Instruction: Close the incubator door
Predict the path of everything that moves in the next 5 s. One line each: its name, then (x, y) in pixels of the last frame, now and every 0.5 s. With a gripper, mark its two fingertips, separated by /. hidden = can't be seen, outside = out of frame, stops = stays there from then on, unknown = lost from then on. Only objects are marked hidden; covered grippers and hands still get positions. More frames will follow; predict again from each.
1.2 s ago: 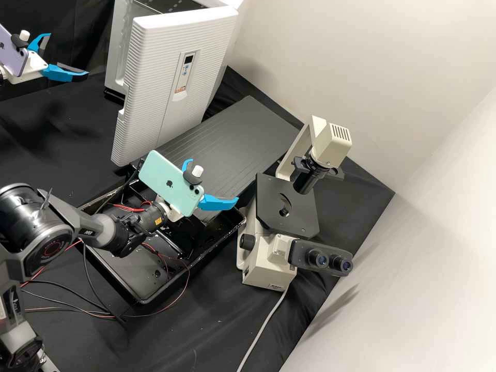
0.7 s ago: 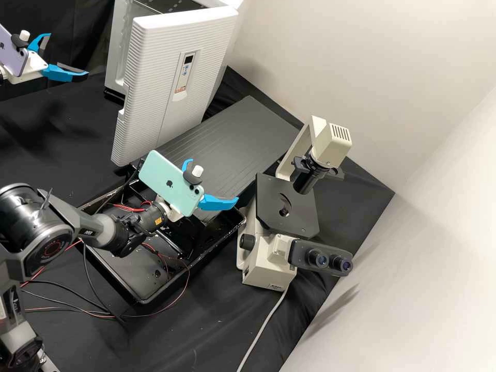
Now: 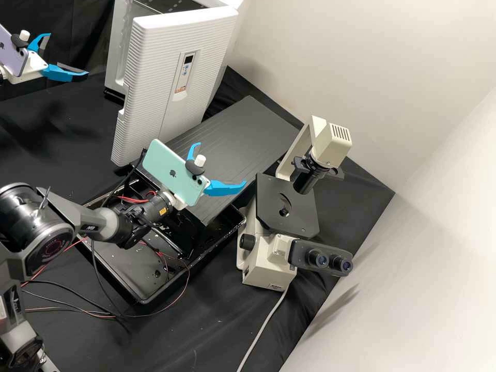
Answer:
white ribbed incubator door: (171, 80) (171, 80) (171, 80) (171, 80) (171, 80) (171, 79) (167, 76) (165, 73) (162, 70) (160, 67) (159, 62)
robot's right gripper: (228, 168)/(221, 162) (248, 144)/(241, 139) (264, 119)/(257, 115) (264, 93)/(258, 90) (265, 66)/(258, 64) (256, 51)/(249, 50) (251, 44)/(244, 43) (232, 24)/(225, 24) (225, 19)/(218, 19) (225, 17)/(217, 16) (222, 14)/(214, 13)

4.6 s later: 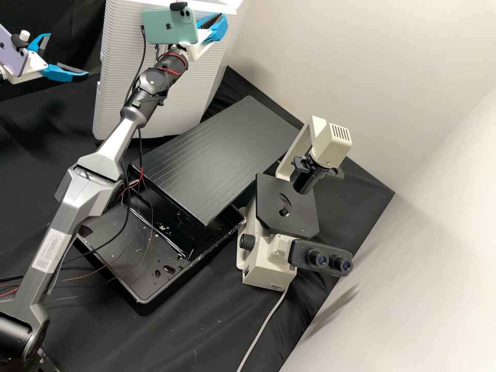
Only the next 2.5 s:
white ribbed incubator door: (160, 67) (159, 61) (159, 55) (162, 50) stops
robot's right gripper: (225, 16)/(217, 16) (219, 11)/(211, 10) outside outside outside (217, 2)/outside

